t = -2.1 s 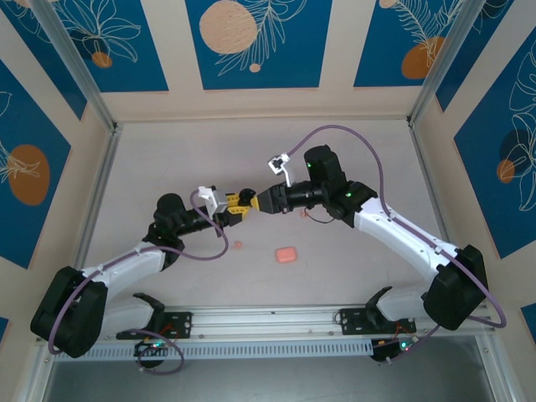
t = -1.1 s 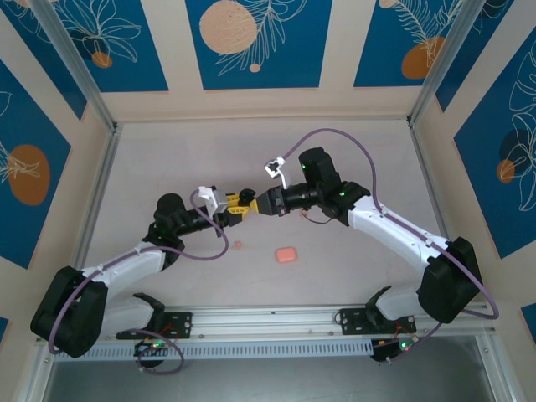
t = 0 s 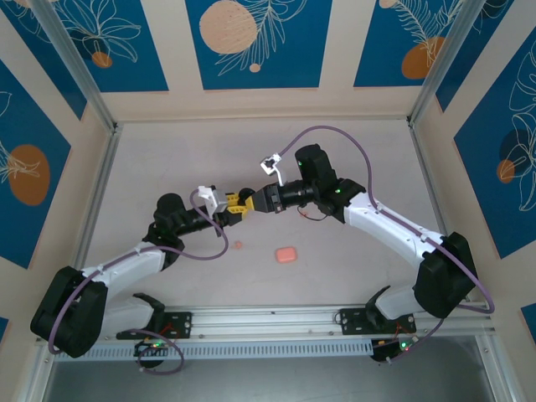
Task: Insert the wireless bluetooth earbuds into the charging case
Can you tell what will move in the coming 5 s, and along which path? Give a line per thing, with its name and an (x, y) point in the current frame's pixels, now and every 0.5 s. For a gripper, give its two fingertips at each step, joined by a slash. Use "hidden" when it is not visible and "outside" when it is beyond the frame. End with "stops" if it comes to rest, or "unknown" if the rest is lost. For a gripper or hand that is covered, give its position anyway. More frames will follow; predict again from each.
robot's right gripper: (246, 204)/(249, 202) (247, 200)/(251, 199) (249, 197)/(254, 197) (249, 195)/(254, 195) (252, 194)/(258, 193) (254, 194)/(258, 194) (254, 195)/(258, 195) (251, 195)/(255, 195) stops

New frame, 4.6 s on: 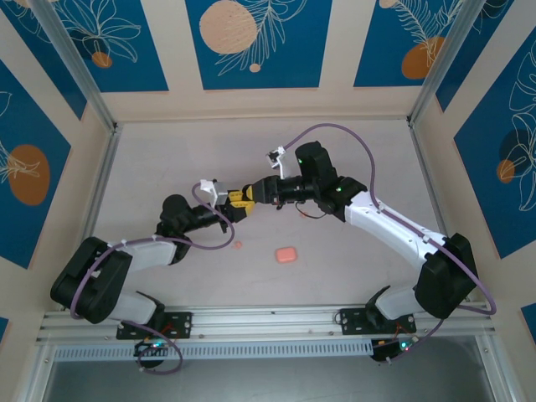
black round charging case: (249, 193) (249, 193) (250, 193) (250, 193) (250, 193) (249, 194) (248, 200) (247, 204) stops
first black earbud: hidden hidden (251, 198) hidden hidden hidden (248, 204) (246, 207) stops
robot's left gripper: (252, 198)/(254, 202) (253, 198)/(254, 203) (253, 198)/(254, 202) (253, 198)/(254, 202) (253, 198)/(254, 202) (253, 198)/(254, 202) (249, 205)/(251, 209) (248, 208)/(250, 212) stops
robot's right gripper: (247, 194)/(252, 194) (249, 192)/(254, 192) (253, 193)/(257, 192) (250, 199)/(254, 199) (248, 199)/(251, 198) (249, 199)/(252, 198) (279, 187)/(286, 186) (272, 186)/(280, 186) (268, 196)/(276, 196) (269, 201)/(279, 200) (272, 209)/(282, 208)

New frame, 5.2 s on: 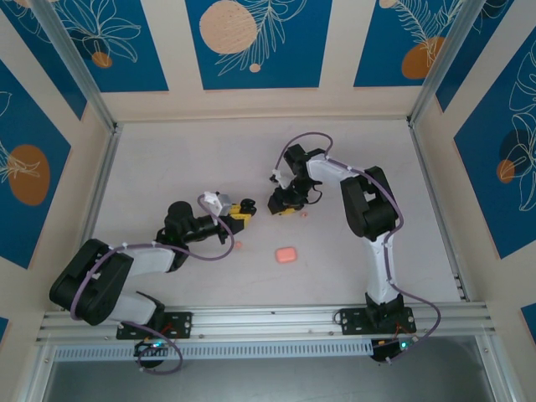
black round charging case: (248, 207) (248, 208) (248, 208) (248, 208) (248, 208) (248, 208) (250, 208) (251, 204) (251, 199) stops
second black earbud: hidden (277, 210) (277, 210) (278, 211) (278, 211) (278, 210) (276, 204) (267, 201) (257, 199) stops
robot's left gripper: (248, 211)/(250, 215) (248, 212)/(250, 215) (248, 212)/(250, 216) (249, 211)/(250, 215) (248, 212)/(250, 215) (249, 212)/(251, 216) (251, 212)/(253, 215) (252, 207)/(254, 210) (253, 203)/(254, 207) stops
robot's right gripper: (272, 215)/(281, 214) (273, 206)/(283, 205) (271, 205)/(281, 204) (273, 208)/(281, 207) (275, 210)/(280, 209) (276, 209)/(280, 209) (275, 201)/(279, 201) (263, 189)/(266, 189) (254, 192)/(257, 192) stops

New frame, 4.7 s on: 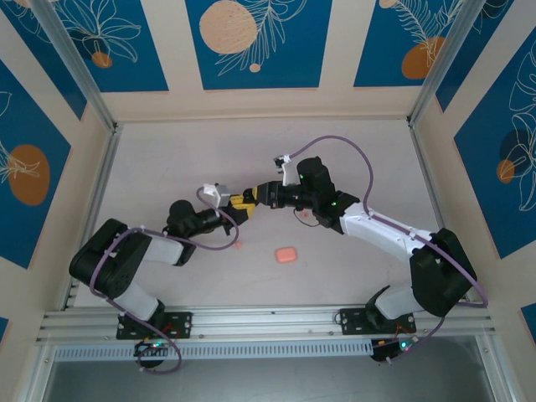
black round charging case: (250, 197) (250, 196) (250, 194) (252, 194) (253, 195) (252, 195) (253, 198) (253, 199) (253, 199) (257, 197) (280, 192)
robot's right gripper: (254, 192)/(257, 192) (255, 196)/(258, 195) (257, 193)/(262, 192) (269, 190)/(276, 182) (269, 202)/(271, 182) (257, 209)/(256, 189) (264, 208)/(261, 193) (265, 200)/(263, 186) (256, 199)/(254, 190) (255, 200)/(254, 196) (272, 193)/(271, 190)

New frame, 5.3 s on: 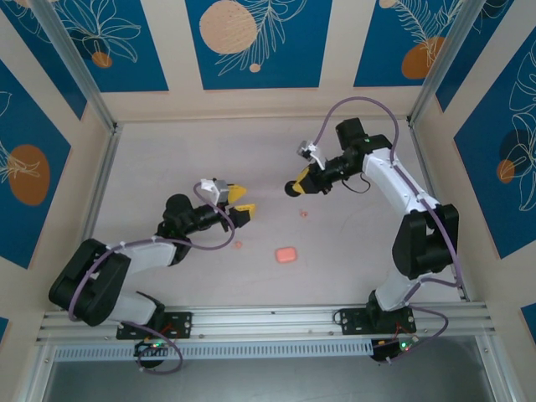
black round charging case: (293, 188) (317, 198) (323, 202) (326, 203) stops
robot's left gripper: (247, 191)/(255, 205) (234, 191)/(247, 202) (229, 200)/(243, 211) (234, 210)/(246, 223) (247, 230)/(254, 247) (268, 245)/(271, 266) (280, 251)/(281, 271) (285, 250)/(286, 268) (286, 252)/(287, 263) (279, 251)/(280, 262) (277, 246)/(278, 257)
robot's right gripper: (295, 187)/(296, 185) (321, 197)/(322, 197) (323, 199)/(324, 199) (325, 200)/(328, 200) (327, 196)/(333, 195) (324, 178)/(331, 177) (332, 187)/(339, 187) (332, 190)/(339, 189) (332, 190)/(339, 189) (324, 204)/(330, 208) (300, 225)/(305, 230)

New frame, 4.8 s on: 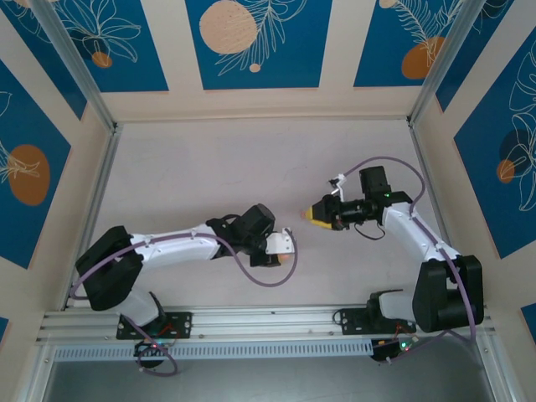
pink charging case: (281, 255) (278, 252) (278, 252) (278, 251) (279, 246) (283, 224) (284, 214) (281, 220) (278, 221) (271, 224) (265, 227)
robot's left gripper: (279, 246)/(280, 258) (278, 243)/(279, 255) (279, 241)/(280, 253) (279, 240)/(280, 253) (278, 237)/(280, 254) (269, 214)/(276, 236) (266, 211)/(270, 228) (270, 215)/(271, 229) (271, 219)/(271, 228) (266, 222)/(267, 227) (261, 227)/(262, 231)
robot's right gripper: (306, 216)/(311, 220) (292, 237)/(298, 242) (286, 241)/(292, 247) (284, 243)/(288, 248) (283, 244)/(285, 246) (289, 223)/(291, 222) (291, 218)/(291, 214) (287, 224)/(286, 218) (283, 225)/(282, 220) (284, 223)/(283, 208) (268, 227)/(267, 211)

